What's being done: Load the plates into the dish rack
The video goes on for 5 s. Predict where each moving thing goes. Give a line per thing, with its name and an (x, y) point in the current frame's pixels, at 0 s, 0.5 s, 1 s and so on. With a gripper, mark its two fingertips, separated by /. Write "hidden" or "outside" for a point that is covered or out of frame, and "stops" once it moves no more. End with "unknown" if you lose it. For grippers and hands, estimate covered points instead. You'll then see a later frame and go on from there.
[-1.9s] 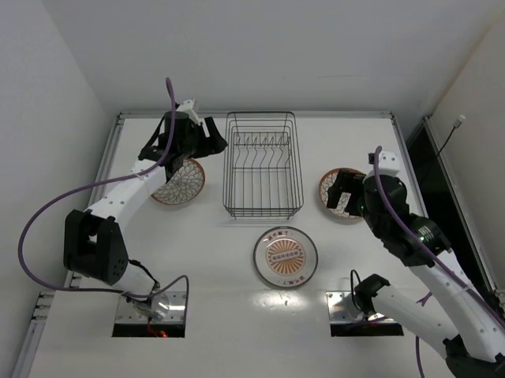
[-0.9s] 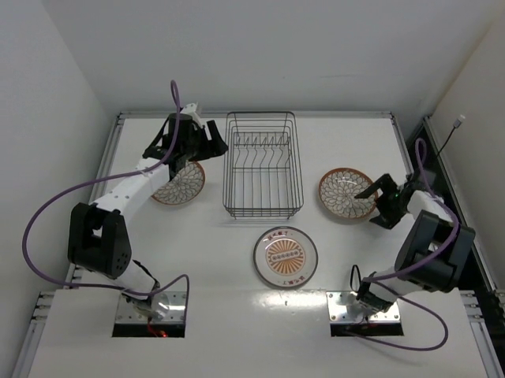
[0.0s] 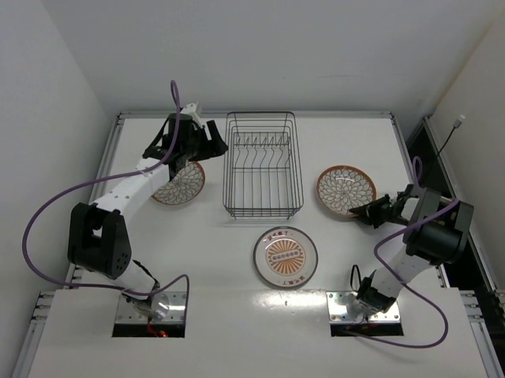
floral plate with brown rim: (346, 191) (360, 167) (312, 130) (300, 132) (292, 134) (291, 134) (290, 134) (288, 133) (283, 135) (282, 139) (282, 139)
left gripper: (228, 148)/(212, 120) (227, 148)/(211, 120) (226, 148)/(211, 120) (221, 147)/(208, 119) (212, 146)/(199, 114) stops
right gripper: (349, 210)/(353, 217) (364, 188)/(367, 193) (321, 142)/(326, 146) (300, 137)/(304, 140) (288, 138)/(293, 139) (286, 138)/(291, 139) (286, 138)/(290, 139) (284, 136)/(288, 137) (280, 136)/(285, 137) (270, 142)/(285, 134) (292, 191)/(307, 192)

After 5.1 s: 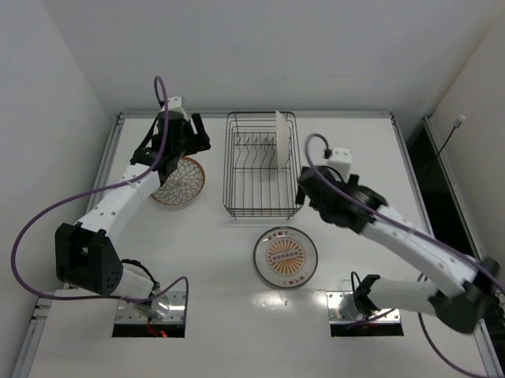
orange sunburst plate: (286, 257) (285, 257) (281, 254) (270, 247) (283, 251) (297, 247) (285, 258) (280, 259) (273, 257) (270, 256) (265, 254)
right gripper: (298, 204)/(312, 208) (306, 242)/(325, 254) (293, 253)/(309, 270) (296, 259)/(298, 263) (309, 258)/(312, 262) (321, 250)/(324, 254) (313, 264)/(315, 268) (302, 264)/(311, 271) (295, 260)/(303, 268) (288, 257)/(299, 267) (284, 256)/(295, 265)

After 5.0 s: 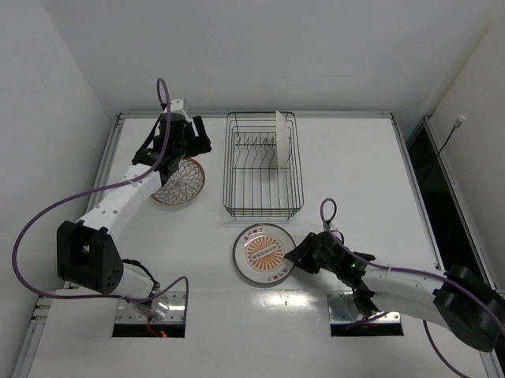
orange sunburst plate: (265, 254) (267, 257) (275, 265) (291, 234) hidden (264, 135) (264, 131) (266, 128) (268, 135) (269, 134) (280, 134)
right gripper: (284, 256)/(295, 265) (288, 261)/(296, 267) (297, 263)/(302, 267) (315, 231)/(319, 236) (278, 161)/(283, 163) (261, 136)/(265, 138) (264, 129)/(265, 132) (269, 124)/(266, 128) (271, 130)/(268, 134) (272, 128)/(269, 132) (283, 124)/(286, 127)

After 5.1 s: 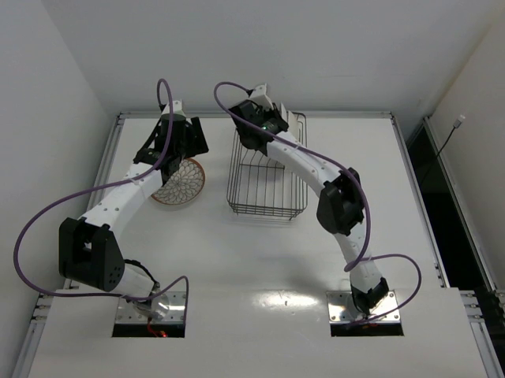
floral plate with brown rim: (178, 181) (178, 181) (178, 181) (178, 181) (178, 181) (176, 180) (172, 178) (170, 176) (177, 170) (185, 138) (241, 127)
left gripper: (208, 150)/(196, 117) (208, 150)/(196, 117) (208, 150)/(196, 117) (207, 150)/(195, 117) (216, 169)/(211, 138) (213, 177)/(211, 152) (202, 179)/(201, 165) (194, 179)/(194, 173) (195, 165)/(192, 161) (201, 135)/(196, 131) (244, 120)/(241, 116)
right gripper: (285, 124)/(288, 127) (285, 121)/(288, 125) (278, 105)/(290, 127) (276, 98)/(289, 128) (259, 149)/(295, 140) (290, 205)/(310, 203) (307, 216)/(328, 215) (325, 227)/(347, 227) (348, 243)/(369, 244) (364, 251)/(384, 255) (357, 250)/(377, 253)

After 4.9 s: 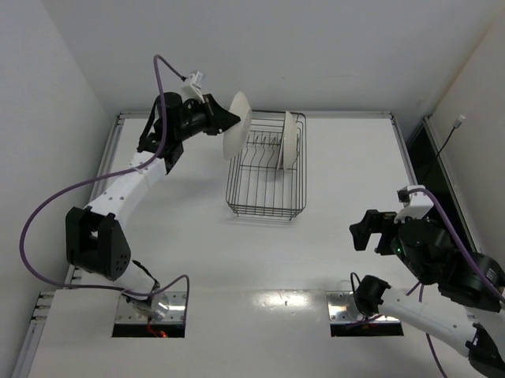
floral plate with brown rim: (238, 126) (252, 128) (258, 130) (259, 128) (263, 128) (263, 133) (264, 137) (266, 139) stops
left gripper: (241, 120)/(238, 117) (252, 119)/(250, 116) (259, 119)/(257, 116) (260, 117)/(257, 114) (264, 117)/(261, 114) (263, 121)/(261, 118) (266, 125)/(264, 122) (274, 120)/(244, 103) (278, 120)/(251, 101) (282, 123)/(258, 101) (277, 133)/(258, 108)

